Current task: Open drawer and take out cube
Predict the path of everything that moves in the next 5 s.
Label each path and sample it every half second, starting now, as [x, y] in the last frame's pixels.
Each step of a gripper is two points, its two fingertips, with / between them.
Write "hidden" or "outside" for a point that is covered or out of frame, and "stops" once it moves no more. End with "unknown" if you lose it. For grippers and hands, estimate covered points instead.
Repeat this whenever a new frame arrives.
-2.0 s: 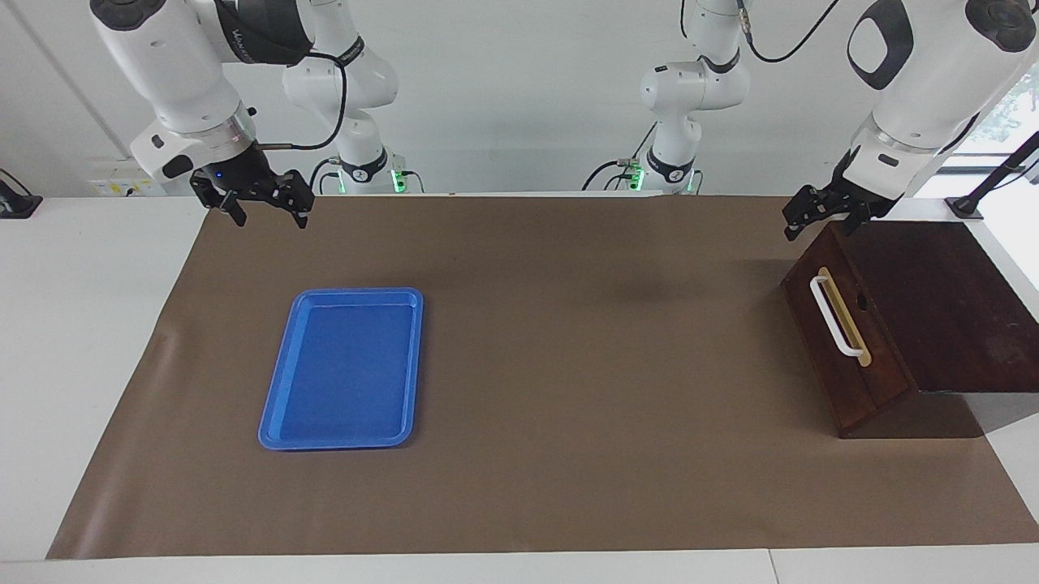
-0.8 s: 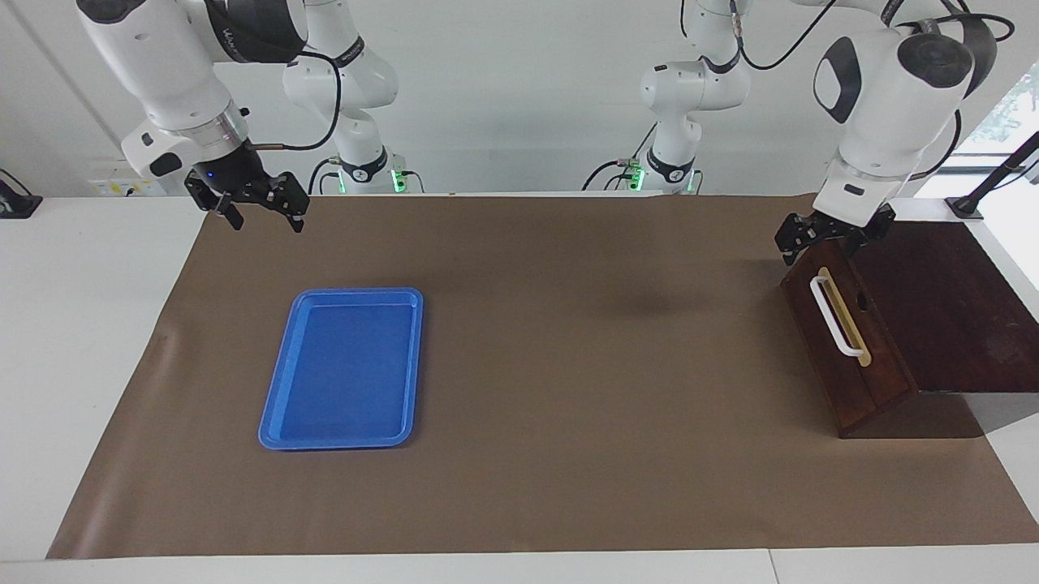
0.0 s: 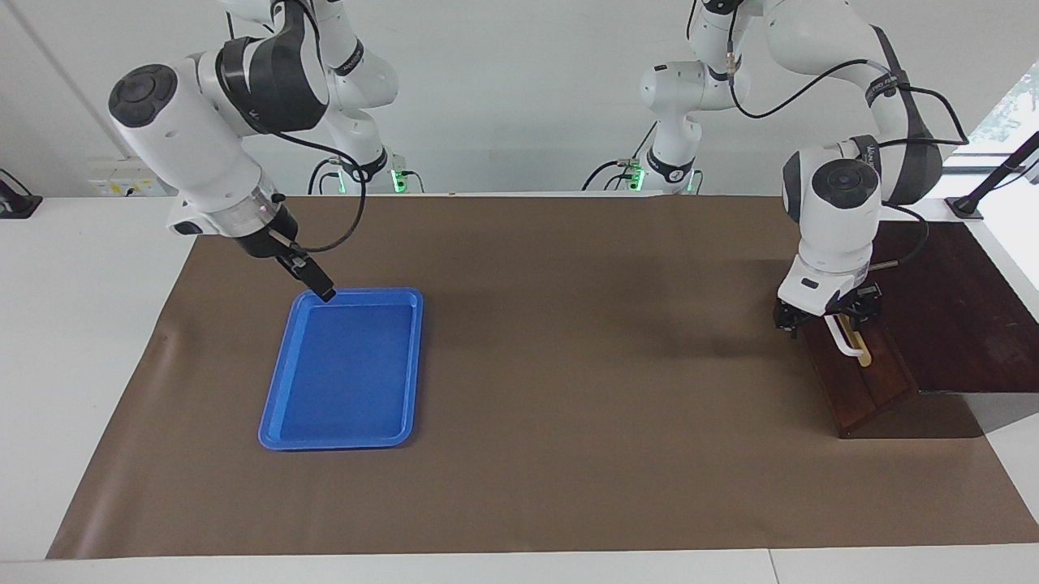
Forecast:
wooden drawer with white handle: [886, 326] [883, 326] [845, 325] [825, 324] stops
robot's left gripper: [802, 336]/[858, 328] [788, 342]/[841, 334] [735, 356]/[784, 344] [714, 358]/[762, 346] [717, 353]/[766, 337] [814, 342]/[836, 307] [855, 338]/[841, 294] [855, 332]/[832, 291] [841, 331]/[820, 292] [834, 331]/[816, 298] [831, 329]/[819, 306]
robot's right gripper: [312, 273]/[339, 305] [381, 269]/[392, 312] [419, 280]/[426, 323] [444, 299]/[453, 339] [459, 300]/[463, 345] [463, 301]/[464, 347] [476, 296]/[479, 341] [477, 299]/[480, 343] [491, 294]/[497, 337] stops

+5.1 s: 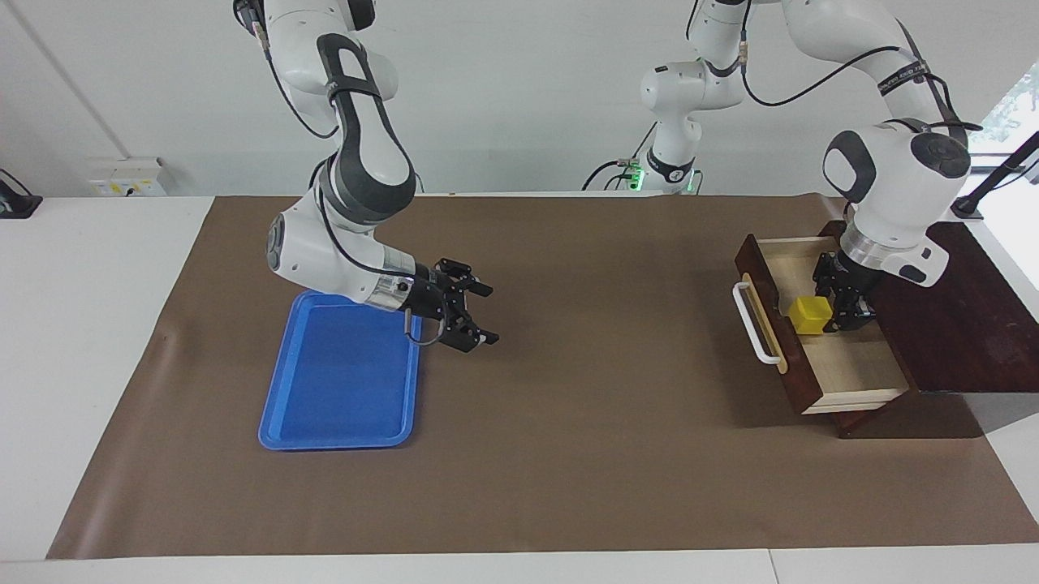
yellow cube: [810, 315] [791, 297] [744, 287] [685, 294] [638, 302] [615, 306] [592, 304] stops
robot's left gripper: [833, 329]/[821, 307] [839, 307]/[828, 282] [762, 304]/[751, 279] [699, 314]/[690, 289] [646, 320]/[640, 296] [642, 323]/[633, 299] [612, 319]/[604, 296] stops
robot's right gripper: [491, 296]/[496, 339] [491, 296]/[496, 339] [491, 296]/[496, 339] [498, 292]/[505, 334] [519, 289]/[529, 330] [540, 290]/[551, 332] [572, 287]/[582, 327] [571, 289]/[580, 329] [572, 291]/[581, 328] [578, 298]/[584, 322] [578, 298]/[584, 322]

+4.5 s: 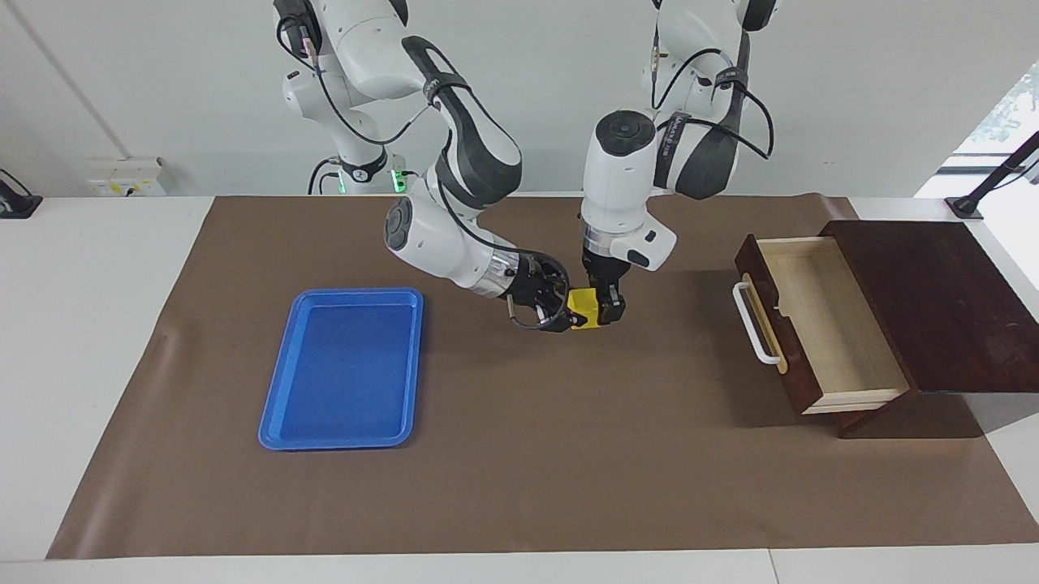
wooden drawer with white handle: [825, 324] [825, 324] [825, 324] [825, 324] [827, 324] [847, 324] [880, 326] stops
yellow cube: [583, 308] [586, 308] [587, 309] [561, 324] [472, 348] [397, 359] [360, 361] [355, 356] [354, 351] [350, 348] [347, 346]
robot's left gripper: [606, 323]/[598, 300] [607, 323]/[598, 300] [636, 331]/[619, 291] [721, 347]/[700, 304] [782, 352]/[765, 309] [844, 349]/[828, 306] [863, 346]/[849, 303] [863, 325]/[860, 283] [831, 247]/[866, 225] [810, 234]/[857, 224] [804, 232]/[854, 227]
robot's right gripper: [578, 298]/[584, 322] [578, 298]/[584, 322] [580, 298]/[586, 322] [561, 313]/[565, 337] [438, 342]/[436, 370] [375, 350]/[369, 377] [353, 350]/[346, 375] [355, 345]/[351, 369] [353, 341]/[350, 364] [347, 339]/[344, 362] [341, 328]/[338, 364]

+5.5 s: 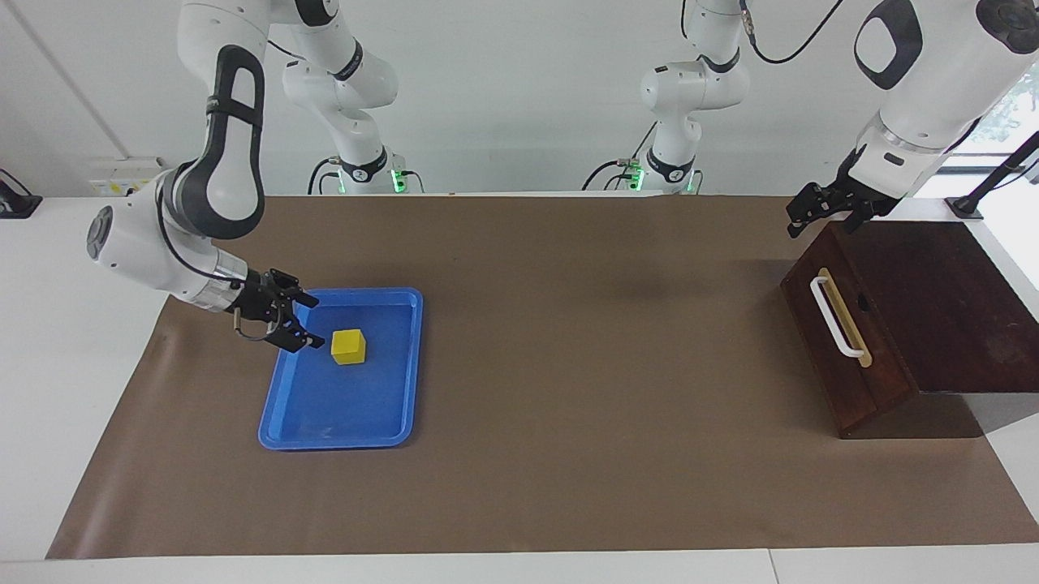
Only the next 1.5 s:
robot's right gripper: [317, 306]/[322, 343] [298, 245]/[324, 272] [258, 198]/[310, 205] [242, 217]/[299, 216]

